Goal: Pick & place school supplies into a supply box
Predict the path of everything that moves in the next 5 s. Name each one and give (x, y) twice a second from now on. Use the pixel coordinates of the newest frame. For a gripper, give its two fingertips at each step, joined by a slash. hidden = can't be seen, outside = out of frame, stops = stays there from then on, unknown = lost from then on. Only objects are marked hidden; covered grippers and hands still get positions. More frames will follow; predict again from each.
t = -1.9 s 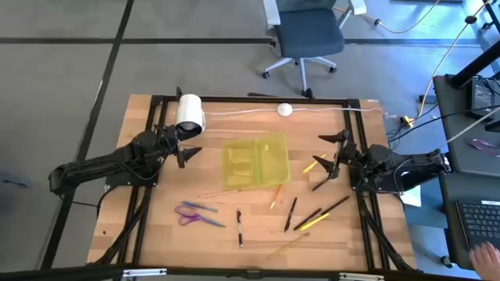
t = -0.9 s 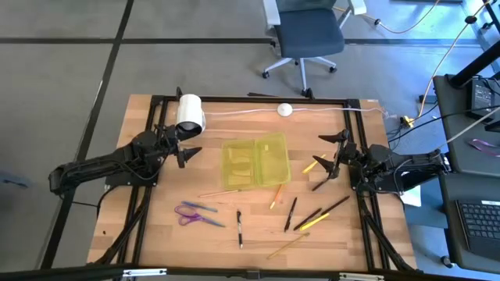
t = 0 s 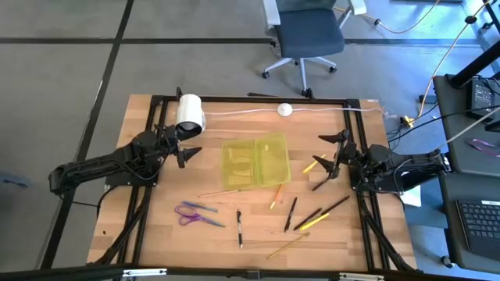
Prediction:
robot's left gripper: (198, 136)/(202, 148) (198, 136)/(202, 148) (198, 136)/(202, 148) (198, 135)/(202, 148) (199, 132)/(201, 146) (196, 139)/(198, 155) (209, 165)/(211, 182) (210, 179)/(214, 196) (208, 183)/(213, 199) (210, 190)/(213, 203) (212, 194)/(213, 202)
robot's right gripper: (312, 156)/(318, 137) (313, 154)/(318, 136) (313, 152)/(319, 135) (313, 152)/(319, 135) (313, 152)/(319, 135) (313, 152)/(319, 135) (313, 152)/(319, 135) (314, 152)/(319, 135) (315, 146)/(321, 132) stops

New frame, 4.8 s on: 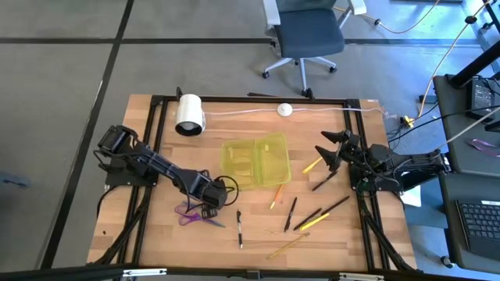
light wooden pencil: (220, 193) (220, 193) (222, 196) (226, 201) (230, 203) (237, 196) (252, 180) (267, 164) (268, 160) (266, 161) (262, 164)
robot's left gripper: (211, 193)/(213, 203) (212, 196)/(213, 200) (215, 200)/(215, 200) (220, 202)/(220, 202) (222, 203)/(222, 203) (230, 202)/(230, 202) (252, 174)/(252, 174) (265, 169)/(265, 169) (266, 165)/(266, 165) stops

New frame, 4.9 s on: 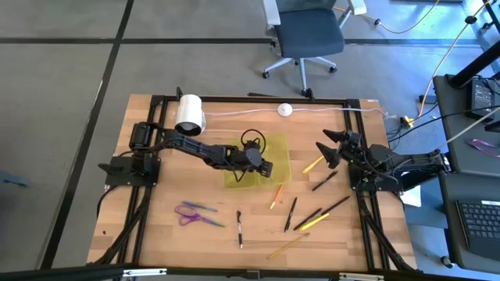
robot's left gripper: (266, 163)/(268, 164) (266, 156)/(270, 159) (256, 157)/(258, 162) (243, 161)/(245, 167) (231, 153)/(234, 159) (230, 154)/(232, 160) stops
robot's right gripper: (316, 142)/(323, 130) (317, 149)/(321, 133) (318, 160)/(323, 143) (310, 166)/(314, 147) (301, 172)/(304, 153) (307, 177)/(306, 159) (309, 174)/(305, 161) (311, 173)/(307, 164) (310, 172)/(309, 170) (311, 170)/(310, 167) (299, 146)/(300, 144)

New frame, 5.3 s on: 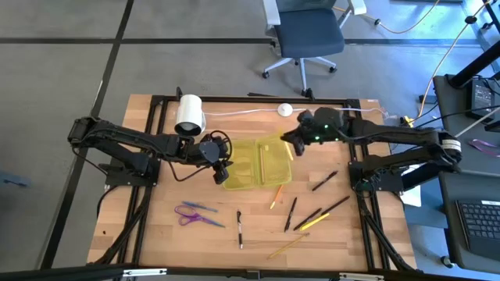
yellow marker: (287, 146) (285, 151) (283, 157) (282, 160) (283, 161) (282, 161) stops
robot's right gripper: (279, 139)/(280, 137) (266, 150)/(267, 149) (271, 152)/(273, 151) (274, 155)/(277, 154) (274, 155)/(278, 152) (273, 150)/(277, 146) (278, 151)/(280, 146) (304, 176)/(302, 169) (322, 184)/(319, 177) (327, 181)/(324, 174) (325, 181)/(322, 174)

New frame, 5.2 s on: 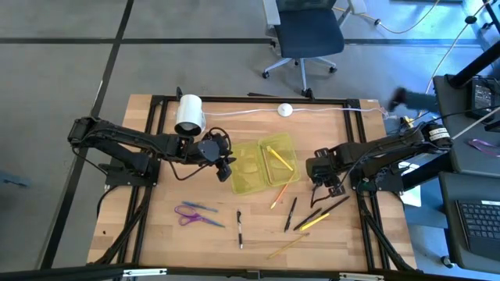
black pen: (325, 181) (325, 181) (325, 181) (325, 181) (324, 180) (323, 179) (322, 179) (317, 180) (304, 171) (290, 163) (284, 159)
robot's right gripper: (324, 181)/(321, 173) (326, 183)/(321, 168) (333, 179)/(327, 169) (333, 179)/(328, 170) (331, 176)/(328, 171) (332, 176)/(331, 174) (331, 183)/(330, 181) (322, 181)/(321, 178) (289, 164)/(289, 163) stops

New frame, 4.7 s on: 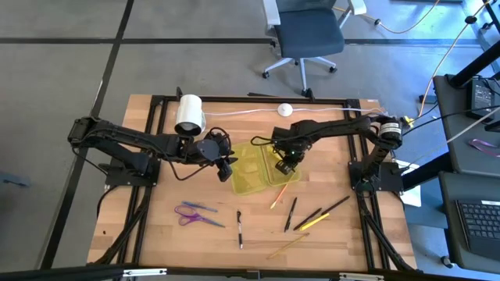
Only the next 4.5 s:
robot's right gripper: (290, 167)/(291, 166) (290, 166)/(291, 165) (289, 166)/(292, 163) (288, 163)/(289, 158) (322, 182)/(323, 176) (326, 186)/(326, 177) (329, 187)/(328, 176) (335, 194)/(333, 185) (340, 206)/(337, 196) (350, 204)/(346, 194)

